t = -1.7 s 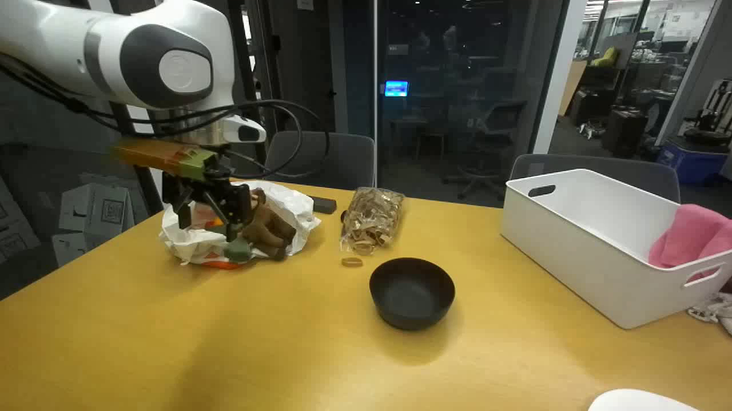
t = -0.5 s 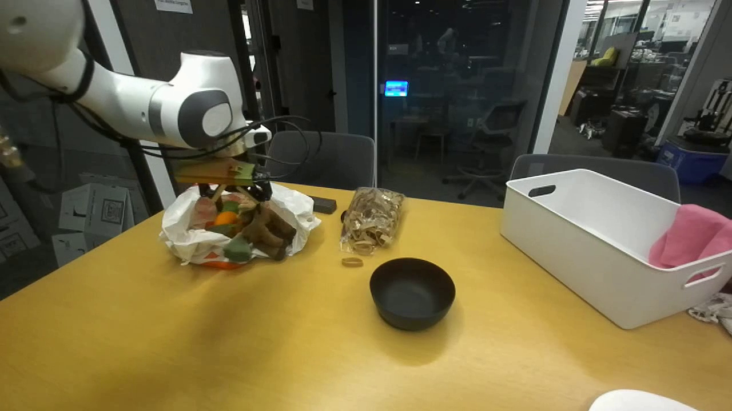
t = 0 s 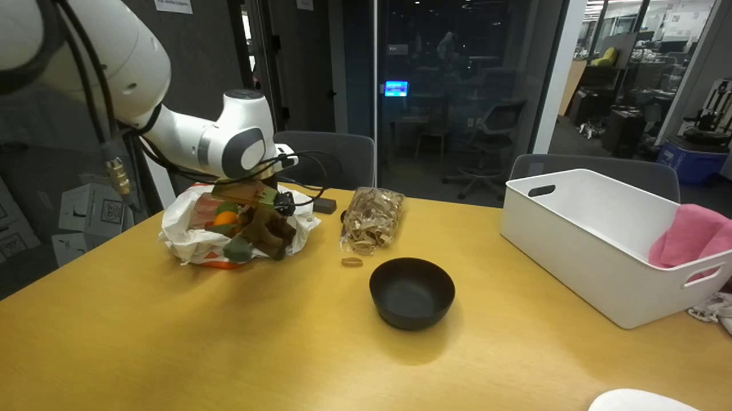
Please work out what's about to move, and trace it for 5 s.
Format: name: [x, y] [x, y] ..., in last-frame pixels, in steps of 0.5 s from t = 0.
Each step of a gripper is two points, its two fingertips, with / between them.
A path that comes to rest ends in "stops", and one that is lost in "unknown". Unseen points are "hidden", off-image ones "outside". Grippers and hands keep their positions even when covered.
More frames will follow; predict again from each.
brown plush moose: [262, 226] [264, 229] [250, 222] [236, 214] [225, 210] [256, 268] [257, 316] [263, 335] stops
gripper: [283, 223]/[252, 217] [280, 235]/[256, 227] [275, 229]/[269, 225] [229, 212]/[225, 209] [226, 200]/[223, 196] [256, 266]/[252, 263] [262, 305]/[251, 293] [261, 269]/[229, 253] [269, 226]/[235, 222] [282, 230]/[250, 229] [258, 226]/[227, 224]

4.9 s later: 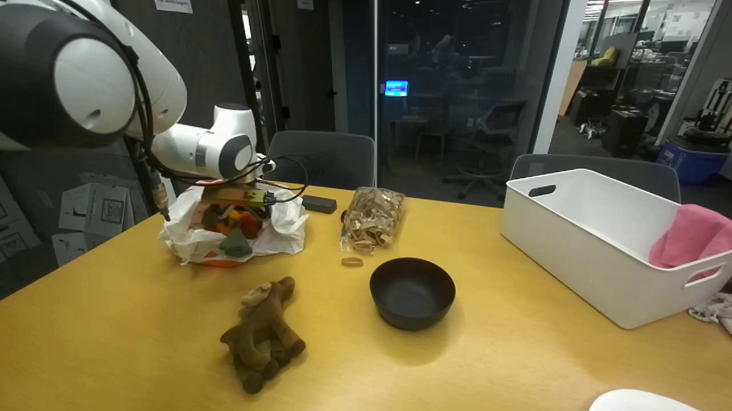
red plush radish with green leaves: [240, 233] [241, 235] [242, 235] [244, 225] [246, 215] [257, 256] [268, 298] [276, 315] [282, 315] stops
white and orange plastic bag: [234, 225] [234, 225] [236, 225] [250, 229] [263, 232] stops
orange toy fruit: [230, 219] [231, 220] [234, 221] [246, 225] [258, 229] hidden hidden hidden hidden [259, 231] [261, 231]
green toy fruit: [223, 212] [225, 214] [226, 215] hidden hidden hidden hidden hidden hidden [255, 219] [255, 220]
gripper: [260, 227]/[229, 225] [259, 235]/[238, 234] [260, 234]/[252, 234] [285, 240]/[279, 239] [261, 209]/[255, 206] [252, 225]/[247, 222] [277, 293]/[270, 286] [303, 295]/[280, 273] [275, 232]/[240, 217] [283, 228]/[251, 217] [274, 231]/[243, 222]

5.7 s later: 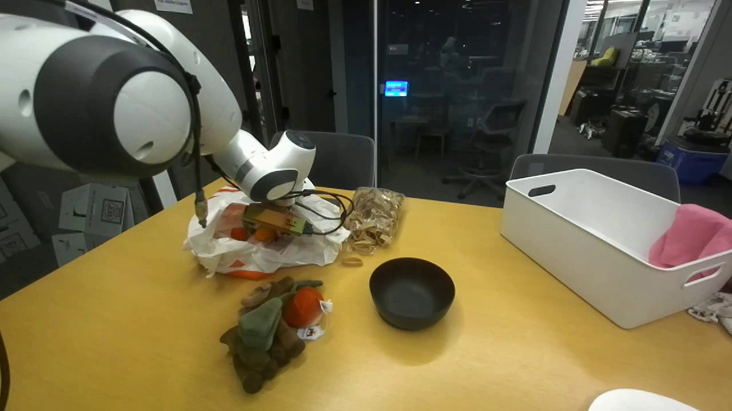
small red toy strawberry: [239, 234] [238, 237] [238, 237] [249, 243] [256, 250] [255, 250] [254, 251] hidden hidden hidden hidden
orange toy fruit: [264, 232] [258, 227] [254, 220] [264, 232] [275, 252] [277, 251] [281, 247] [277, 241] [274, 240] [272, 243] [270, 245]
green toy fruit: [255, 221] [250, 221] [247, 222] [255, 227] [264, 232] [264, 234] [264, 236] [259, 232] [256, 232] stops
gripper: [276, 239]/[254, 233] [270, 237]/[250, 232] [264, 227]/[242, 222] [274, 223]/[246, 213] [287, 242]/[252, 233] [298, 253]/[262, 253] [297, 256]/[278, 257] [284, 242]/[284, 243] [283, 234]/[268, 236] [272, 232]/[238, 234] [274, 254]/[239, 255]

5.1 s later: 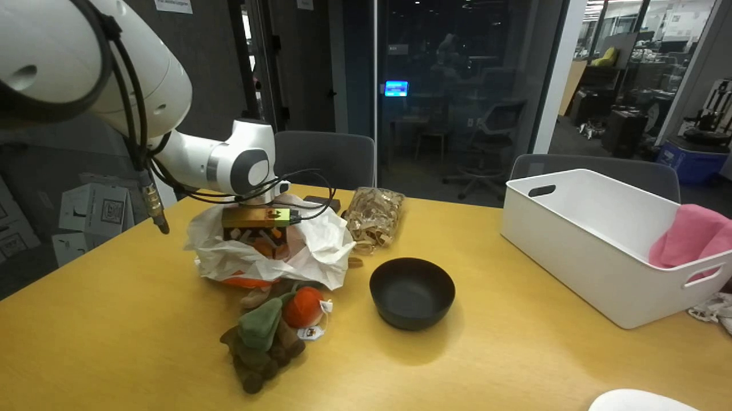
white and orange plastic bag: [269, 242] [270, 241] [269, 241] [267, 241] [256, 245] [254, 245] [252, 244] stops
small red toy strawberry: hidden hidden hidden hidden hidden [242, 242] [240, 239] [238, 226] [254, 216] [275, 209] [296, 201]
orange toy fruit: [270, 245] [275, 238] [274, 236] [272, 236] [266, 240] [265, 241] [262, 237] [261, 229] stops
green toy fruit: [253, 236] [252, 233] [250, 231] [249, 230] hidden hidden [242, 229] [242, 221] stops
gripper: [273, 256]/[240, 257] [264, 255]/[250, 256] [255, 244]/[253, 244] [260, 245]/[238, 246] [255, 251]/[221, 250] [251, 251]/[231, 251] [248, 246]/[231, 247] [249, 230]/[231, 233] [250, 226]/[230, 228] [269, 212]/[250, 215] [309, 208]/[289, 210]

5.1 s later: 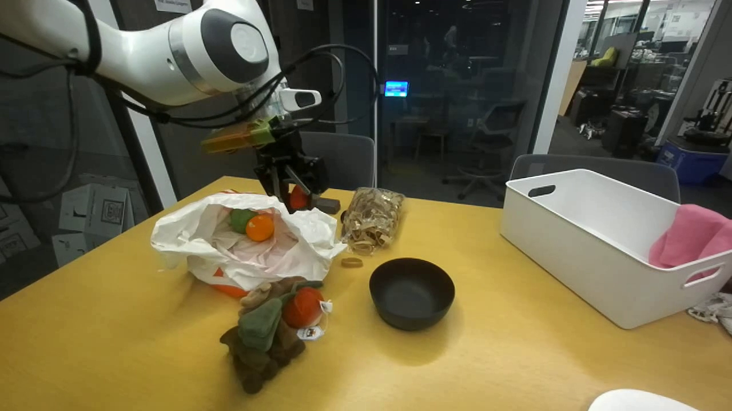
small red toy strawberry: [299, 200] [337, 238] [375, 276] [410, 310] [403, 284] stops
gripper: [316, 212]/[296, 213] [362, 255]/[343, 253] [405, 271]/[386, 269] [418, 269]/[387, 260] [356, 238]/[326, 226] [279, 230]/[245, 219] [269, 249]/[231, 241] [259, 236]/[222, 236] [263, 227]/[229, 231] [271, 229]/[239, 235] [269, 230]/[247, 236]

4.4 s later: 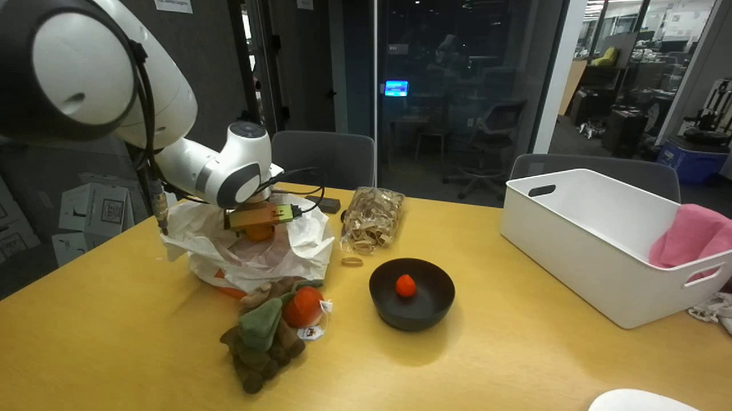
orange toy fruit: [260, 229] [263, 226] [266, 223] [270, 217] [262, 219] [228, 213] [214, 190] [201, 166] [214, 164] [247, 172] [323, 206]
green toy fruit: [242, 223] [242, 221] [241, 219] [243, 217] [254, 223] hidden hidden [260, 243] stops
gripper: [271, 229]/[239, 235] [269, 231]/[245, 236] [270, 226]/[249, 231] [284, 222]/[261, 223] [275, 227]/[250, 223] [234, 224]/[210, 209] [213, 221]/[196, 197] [193, 184]/[184, 155] [214, 183]/[196, 157] [253, 190]/[230, 168] [331, 220]/[306, 199]

